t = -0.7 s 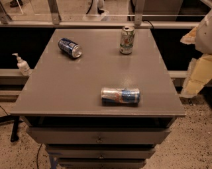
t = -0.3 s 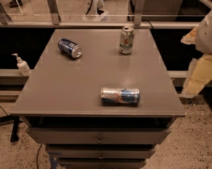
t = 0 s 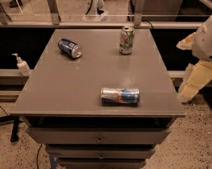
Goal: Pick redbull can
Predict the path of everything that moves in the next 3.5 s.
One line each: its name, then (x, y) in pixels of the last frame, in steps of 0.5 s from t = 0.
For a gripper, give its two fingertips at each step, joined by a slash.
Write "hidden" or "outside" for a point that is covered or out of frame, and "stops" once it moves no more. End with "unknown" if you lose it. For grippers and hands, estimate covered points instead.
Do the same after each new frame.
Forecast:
robot gripper: (177, 46)/(180, 100) (157, 59)/(158, 109) (139, 67)/(141, 115) (127, 73)/(128, 116) (120, 78)/(120, 110) (113, 84)/(113, 104) (110, 85)/(109, 101) (109, 84)/(109, 99)

